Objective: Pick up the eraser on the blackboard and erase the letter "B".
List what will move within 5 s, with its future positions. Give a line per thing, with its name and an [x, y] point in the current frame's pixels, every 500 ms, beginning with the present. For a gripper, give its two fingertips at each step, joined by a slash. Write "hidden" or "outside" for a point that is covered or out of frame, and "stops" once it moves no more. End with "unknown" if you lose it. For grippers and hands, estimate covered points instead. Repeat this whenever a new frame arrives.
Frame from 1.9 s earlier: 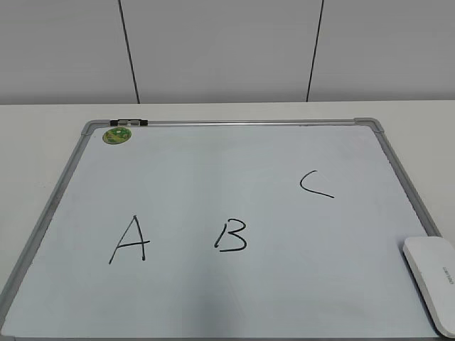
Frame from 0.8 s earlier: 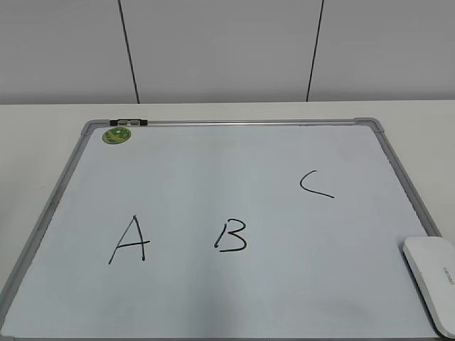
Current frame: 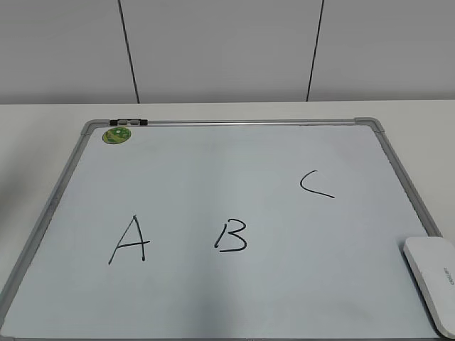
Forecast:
robot's left gripper: outside outside/[27, 146] [28, 159]/[53, 160] [42, 176]/[65, 177] [52, 188]/[74, 189] [58, 191]/[78, 192] [67, 192]/[75, 192] [72, 193]/[74, 193] stops
robot's right gripper: outside outside outside outside outside outside outside outside outside outside [449, 300]/outside

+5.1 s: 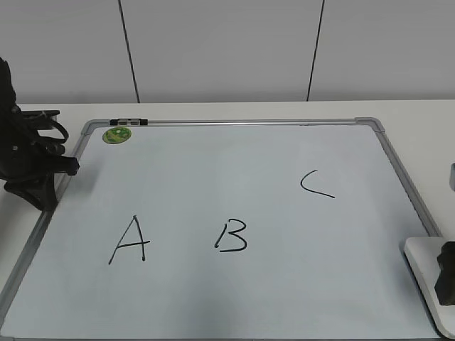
white rectangular eraser: [439, 286] [439, 286] [439, 286] [439, 286] [439, 286] [437, 279] [417, 245] [352, 224] [301, 224] [279, 228] [275, 232]
robot's right gripper: [443, 300]/outside [418, 276]/outside [420, 279]/outside [417, 289]/outside [422, 291]/outside [421, 291]/outside [394, 236]/[435, 236] [316, 224]/[352, 216] [268, 222]/[300, 211] [259, 236]/[291, 223] [252, 239]/[282, 225]

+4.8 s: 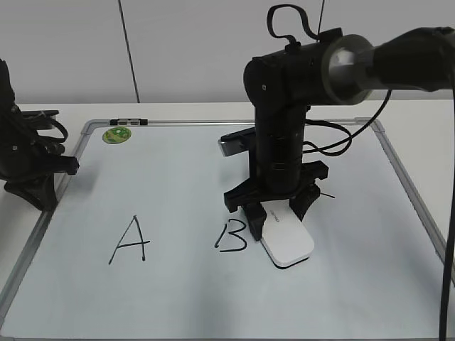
white rectangular eraser: [279, 231] [270, 233] [265, 235] [252, 245] [237, 256] [216, 245] [232, 172] [346, 136] [414, 140] [413, 169] [404, 191]
robot's right gripper: [256, 238]/[287, 224] [245, 242]/[275, 226] [240, 245]/[270, 230] [224, 257]/[255, 239] [212, 266]/[244, 246] [181, 251]/[214, 233] [216, 155]/[250, 142] [343, 102]/[379, 98] [402, 147]/[438, 148] [390, 176]/[424, 176] [385, 195]/[418, 195]

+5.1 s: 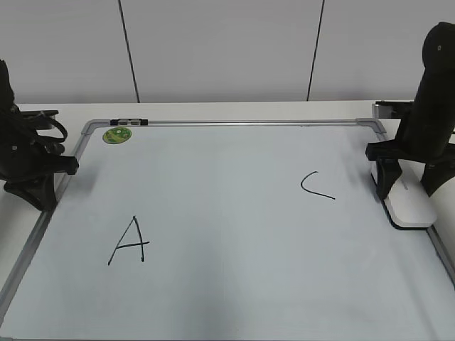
robot's left gripper: [75, 194]/[77, 194] [75, 194]/[77, 194] [75, 194]/[77, 194] [51, 167]/[81, 167] [14, 123]/[57, 124] outside outside outside outside outside outside
robot's right gripper: [384, 199]/[416, 198] [384, 199]/[416, 199] [376, 200]/[416, 201] [384, 159]/[427, 160] [394, 131]/[431, 134] [379, 137]/[418, 140] [407, 210]/[450, 208] outside outside outside outside

